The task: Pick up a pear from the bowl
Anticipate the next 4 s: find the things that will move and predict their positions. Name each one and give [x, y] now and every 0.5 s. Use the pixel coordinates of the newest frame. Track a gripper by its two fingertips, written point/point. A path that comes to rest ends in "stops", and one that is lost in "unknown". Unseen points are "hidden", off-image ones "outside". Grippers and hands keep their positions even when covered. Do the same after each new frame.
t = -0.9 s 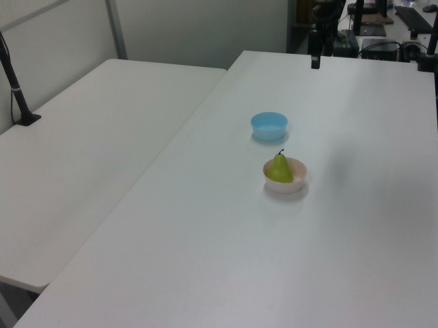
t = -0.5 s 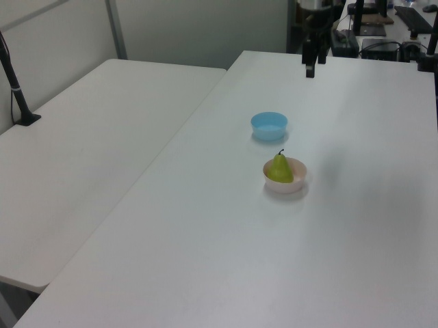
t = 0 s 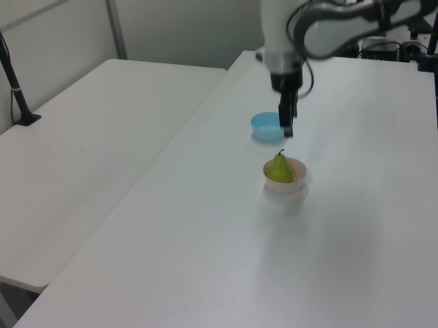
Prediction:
green pear: [280, 170] [281, 170] [292, 167] [293, 149] [302, 104] [317, 80] [318, 99] [313, 124] [323, 128]
black robot gripper: [288, 135]/[293, 117] [277, 181]/[280, 161] [280, 181]/[282, 166] [280, 158]/[284, 144] [289, 110]/[294, 97] [304, 82]/[309, 71] [304, 103]/[310, 91] [298, 126]/[303, 114] [300, 132]/[304, 115]

